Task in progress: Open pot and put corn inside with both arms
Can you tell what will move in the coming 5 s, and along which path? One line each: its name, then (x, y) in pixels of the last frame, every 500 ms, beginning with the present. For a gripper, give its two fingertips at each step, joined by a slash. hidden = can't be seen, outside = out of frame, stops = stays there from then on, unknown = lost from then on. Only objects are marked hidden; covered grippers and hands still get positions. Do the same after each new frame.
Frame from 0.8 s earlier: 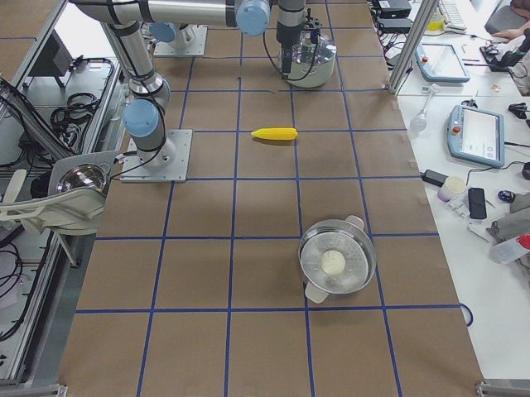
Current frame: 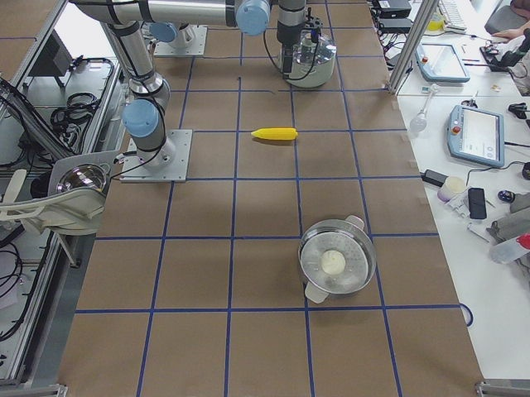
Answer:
glass pot lid: (308, 46) (308, 46) (308, 46) (308, 46) (308, 46) (308, 46) (308, 46) (308, 46) (308, 46) (308, 46) (313, 32)
left gripper: (286, 78)/(286, 71) (286, 78)/(286, 71) (286, 78)/(286, 72) (287, 80)/(287, 73) (288, 84)/(288, 77) (288, 99)/(288, 91) (288, 115)/(288, 107) (287, 131)/(287, 123) (285, 135)/(285, 126) (284, 139)/(284, 130) (288, 135)/(288, 126)
right gripper: outside outside outside outside outside outside outside (316, 38)/(316, 32) (315, 40)/(315, 34) (314, 41)/(314, 36) (318, 27)/(318, 22)

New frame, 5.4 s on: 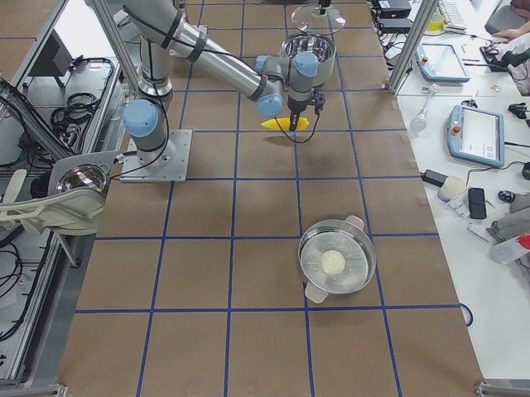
yellow corn cob: (286, 124) (304, 89) (315, 65) (312, 61) (309, 58) stops
glass pot lid: (318, 18) (305, 17) (295, 18) (292, 23) (290, 28) (289, 29) (289, 29) (293, 27) (300, 25) (307, 23) (309, 37)
left gripper: (293, 130)/(293, 122) (312, 95)/(312, 86) (323, 68)/(323, 60) (319, 60)/(319, 52) (316, 52)/(316, 44) (318, 59)/(318, 52) (320, 70)/(320, 62) (315, 75)/(315, 68) (304, 78)/(304, 70) (294, 81)/(294, 73) (292, 78)/(292, 71)
right gripper: (323, 13)/(323, 8) (309, 12)/(309, 7) (299, 13)/(299, 8) (296, 18)/(296, 13) (293, 23)/(293, 18) (292, 24)/(292, 19) (292, 24)/(292, 19) (297, 23)/(297, 18) (304, 20)/(304, 15) (312, 18)/(312, 13) (314, 32)/(314, 27)

